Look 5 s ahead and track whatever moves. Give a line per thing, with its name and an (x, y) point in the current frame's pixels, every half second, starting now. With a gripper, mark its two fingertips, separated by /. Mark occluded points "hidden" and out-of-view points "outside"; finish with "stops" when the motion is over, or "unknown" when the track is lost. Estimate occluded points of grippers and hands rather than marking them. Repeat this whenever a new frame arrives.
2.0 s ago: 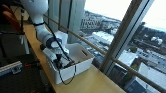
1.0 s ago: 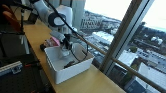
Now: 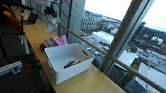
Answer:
white cloth: (52, 23) (53, 31) (55, 36) (54, 38) hidden hidden hidden hidden (54, 38) stops
brown plush toy: (72, 66) (72, 66) (72, 66) (72, 66) (72, 66) (72, 66) (71, 65) (70, 58) (70, 51) (64, 39) (58, 28)
gripper: (54, 20)/(52, 20) (54, 29)/(53, 28) (56, 32)/(52, 31) (68, 34)/(61, 32) (78, 50)/(71, 46) (74, 65)/(67, 60) (71, 73)/(66, 68) (66, 66)/(64, 65) (64, 50)/(63, 50) (59, 28)/(58, 28) (51, 25)/(50, 25)

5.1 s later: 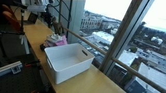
brown plush toy: (57, 26) (56, 33) (54, 39) (53, 43) (51, 44) (49, 45) (44, 51) (44, 56) stops
gripper: (51, 26)/(50, 26) (52, 34)/(50, 34) (49, 43)/(48, 42) (47, 46)/(45, 46) (45, 45)/(44, 44) (47, 44)/(44, 43) (50, 44)/(43, 41) (50, 42)/(43, 40) (50, 48)/(43, 46) (50, 51)/(42, 49) (46, 50)/(38, 48)

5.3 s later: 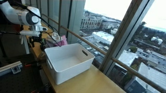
brown plush toy: (44, 56) (44, 56) (44, 56) (44, 56) (44, 56) (44, 56) (48, 48) (59, 35) (70, 35) (70, 53) (70, 60)
gripper: (43, 48)/(34, 47) (44, 48)/(33, 48) (44, 49)/(34, 50) (48, 52)/(39, 52) (47, 56)/(40, 56) (46, 56)/(44, 56) (49, 44)/(49, 44) (60, 25)/(60, 25) (76, 20)/(75, 20) (74, 30)/(69, 30) (60, 32)/(51, 31)

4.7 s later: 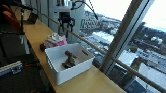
white plastic basket: (69, 63) (69, 63) (69, 63) (69, 63) (69, 63) (70, 63) (71, 65) (72, 66) stops
white cloth: (54, 38) (54, 38) (54, 38) (54, 38) (54, 42) (54, 45) hidden hidden (60, 33) (69, 19) (80, 6)
brown plush toy: (70, 60) (70, 60) (70, 60) (70, 60) (70, 60) (71, 61) (72, 63) (73, 64) stops
pink cloth: (60, 41) (60, 41) (60, 41) (60, 41) (62, 42) (63, 44) (65, 45) (65, 45) (67, 39) (79, 23) (95, 6)
purple patterned garment: (52, 44) (52, 44) (52, 44) (52, 44) (53, 45) (53, 47) hidden hidden (59, 42) (69, 32) (80, 22)
peach printed shirt: (51, 45) (51, 45) (51, 45) (51, 45) (51, 46) (52, 46) (53, 47) hidden (53, 46) (54, 46) (55, 45)
gripper: (71, 31)/(64, 31) (56, 32)/(47, 31) (54, 30)/(46, 30) (57, 32)/(49, 32) (57, 48)/(50, 46) (57, 56)/(51, 54) (58, 56)/(56, 56) (60, 50)/(59, 50) (63, 34)/(62, 33) (75, 14)/(74, 14) outside

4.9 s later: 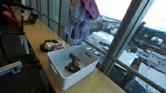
white cloth: (78, 8) (84, 1) (87, 2) (85, 8) (79, 20) (75, 37) (68, 46) (66, 48) (71, 53) (72, 54) (72, 54)
pink cloth: (91, 8) (104, 0) (106, 2) (101, 8) (91, 23) (86, 44) (78, 55) (73, 59) (72, 61) stops
purple patterned garment: (78, 25) (84, 14) (84, 18) (83, 26) (77, 40) (74, 53) (67, 60) (61, 62) (61, 64) stops
gripper: outside outside outside outside (87, 11)/(85, 11) (83, 33)/(81, 32) (74, 41)/(73, 41) (73, 43)/(69, 40) (77, 37)/(67, 33) (69, 29)/(59, 26) (57, 27)/(49, 24)

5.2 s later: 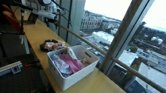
peach printed shirt: (55, 45) (55, 45) (54, 45) (55, 46) (57, 47) (62, 43) (68, 38) (79, 31) (92, 25) (97, 30) (97, 36)
dark trousers: (48, 46) (48, 46) (48, 46) (49, 47) (51, 47) (54, 45) (58, 41) (67, 35) (79, 27) (84, 34) (86, 41)
gripper: (56, 29)/(49, 27) (56, 41)/(49, 39) (50, 46)/(44, 43) (53, 48)/(47, 45) (53, 50)/(51, 49) (55, 47)/(54, 47) (65, 33)/(64, 32) (80, 17)/(79, 17) outside outside (99, 5)/(96, 5)

